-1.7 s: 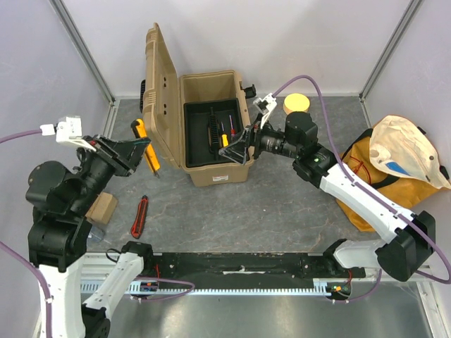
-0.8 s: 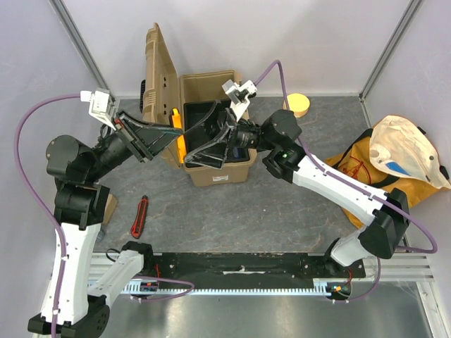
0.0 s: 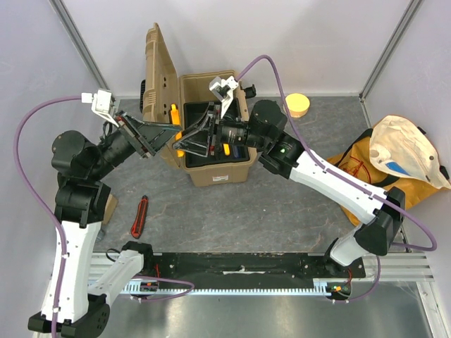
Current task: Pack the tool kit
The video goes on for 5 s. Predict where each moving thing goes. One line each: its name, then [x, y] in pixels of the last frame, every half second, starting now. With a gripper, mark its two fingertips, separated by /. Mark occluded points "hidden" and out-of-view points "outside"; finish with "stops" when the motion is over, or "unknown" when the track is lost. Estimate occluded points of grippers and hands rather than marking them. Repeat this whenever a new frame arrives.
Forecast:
yellow utility knife: [177, 131] [187, 129] [198, 127] [197, 128] [196, 132] stops
red and black utility knife: [140, 217] [140, 217] [140, 217] [140, 217] [140, 217] [140, 217] [140, 217] [140, 215] [146, 211] [157, 205] [158, 206]
robot's left gripper: [174, 124]/[179, 125] [150, 124]/[160, 125] [145, 130]/[156, 129] [112, 137]/[126, 130] [107, 154]/[122, 145] [116, 175]/[132, 164] [131, 207]/[149, 192] [135, 214]/[149, 197] [142, 207]/[154, 189] [149, 199]/[160, 183] [150, 207]/[163, 191]
robot's right gripper: [174, 142]/[176, 137] [195, 126]/[201, 124] [198, 134]/[204, 132] [196, 134]/[202, 132] [189, 132]/[202, 130] [196, 131]/[205, 130] [211, 120]/[226, 119] [227, 119]/[245, 118] [229, 121]/[248, 121] stops

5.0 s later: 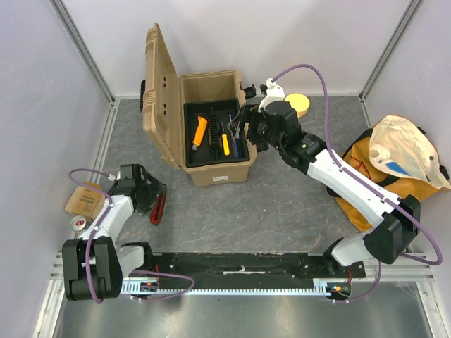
red and black utility knife: [159, 206] [162, 204] [162, 202] [156, 196] [135, 171] [139, 144] [170, 123] [182, 121] [184, 124] [183, 125] [194, 124]
robot's left gripper: [150, 207]/[164, 191] [157, 205]/[171, 192] [158, 205]/[168, 197] [155, 204]/[159, 202] [133, 166]/[137, 163] [121, 130]/[126, 128] [169, 110]/[172, 111] [184, 112]/[185, 113] [184, 115]/[185, 116] [184, 117]/[185, 118] [164, 117]/[174, 117]
robot's right gripper: [231, 124]/[249, 123] [230, 124]/[249, 123] [230, 124]/[249, 124] [230, 126]/[249, 125] [225, 128]/[245, 125] [215, 132]/[230, 125] [207, 141]/[208, 124] [192, 142]/[187, 125] [183, 144]/[178, 129] [180, 141]/[177, 134] [183, 129]/[188, 124]

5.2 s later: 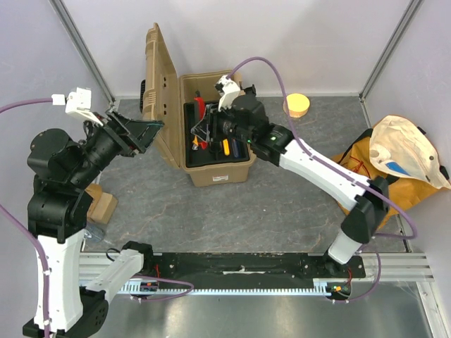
red and black utility knife: [202, 122] [200, 130] [201, 132] [202, 136] [203, 137] [203, 137] [203, 137] [203, 137] hidden hidden hidden
tan toolbox with hinged lid: [201, 119] [201, 119] [201, 119] [201, 119] [201, 119] [203, 118] [208, 118] [211, 118] [216, 124] [216, 125] [211, 125]
robot's left gripper: [149, 121]/[162, 119] [146, 126]/[159, 123] [146, 127]/[159, 124] [142, 126]/[156, 122] [140, 124]/[155, 118] [161, 111]/[168, 111] [180, 110]/[186, 111] [193, 113]/[198, 113] [191, 120]/[199, 119] [175, 144]/[189, 138] [176, 146]/[188, 140]
robot's right gripper: [194, 129]/[201, 127] [196, 136]/[204, 133] [194, 133]/[207, 131] [196, 129]/[210, 127] [242, 132]/[259, 130] [261, 148]/[269, 148] [263, 152]/[271, 153] [267, 147]/[279, 149] [271, 137]/[292, 141] [245, 134]/[262, 135] [239, 135]/[249, 137]

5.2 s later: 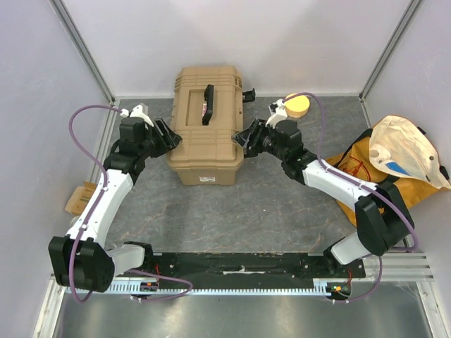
robot's right gripper: [232, 138]/[241, 140] [251, 129]/[264, 135] [266, 155]/[273, 162] [250, 148]/[254, 158] [246, 142]/[247, 151] [245, 141]/[250, 150] [246, 146]/[253, 154] [260, 149]/[268, 152] [266, 149]/[266, 149] [255, 149]/[255, 149] [248, 153]/[248, 153]

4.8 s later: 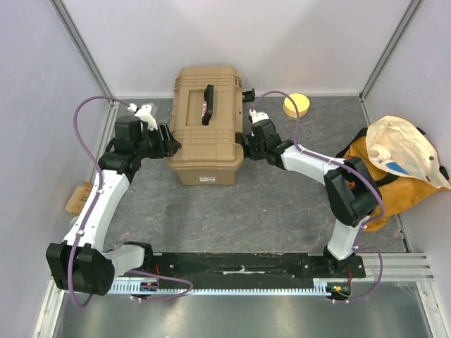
tan toolbox with hinged lid: [207, 126] [211, 124] [212, 123] [212, 123] [210, 125] [199, 140] [197, 149] [196, 155] stops
robot's left gripper: [170, 148]/[182, 147] [180, 145]/[191, 144] [176, 147]/[191, 145] [169, 122]/[187, 118] [175, 127]/[189, 124] [165, 153]/[180, 150] [156, 164]/[175, 160] [151, 148]/[173, 141] [143, 138]/[161, 129] [153, 136]/[169, 128] [153, 135]/[169, 127]
robot's right gripper: [251, 152]/[251, 152] [244, 153]/[244, 153] [255, 144]/[268, 146] [252, 122]/[268, 124] [236, 123]/[248, 125] [221, 144]/[231, 142] [223, 161]/[234, 159] [265, 133]/[275, 140] [250, 134]/[255, 140] [242, 120]/[243, 125] [236, 117]/[237, 122]

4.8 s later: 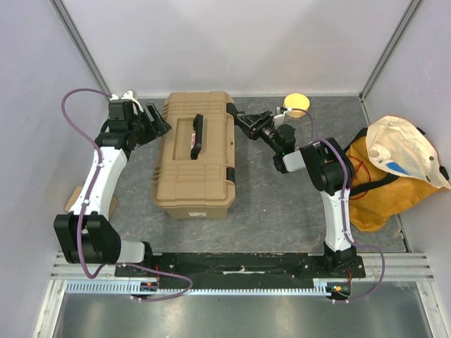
robot's right gripper: [236, 117]/[237, 122] [236, 117]/[239, 124] [236, 123]/[241, 130] [236, 126]/[243, 132] [235, 120]/[234, 129] [235, 120]/[231, 129] [237, 124]/[235, 128] [238, 113]/[238, 119] [231, 109]/[235, 119] [220, 115]/[227, 124] [226, 121]/[231, 128]

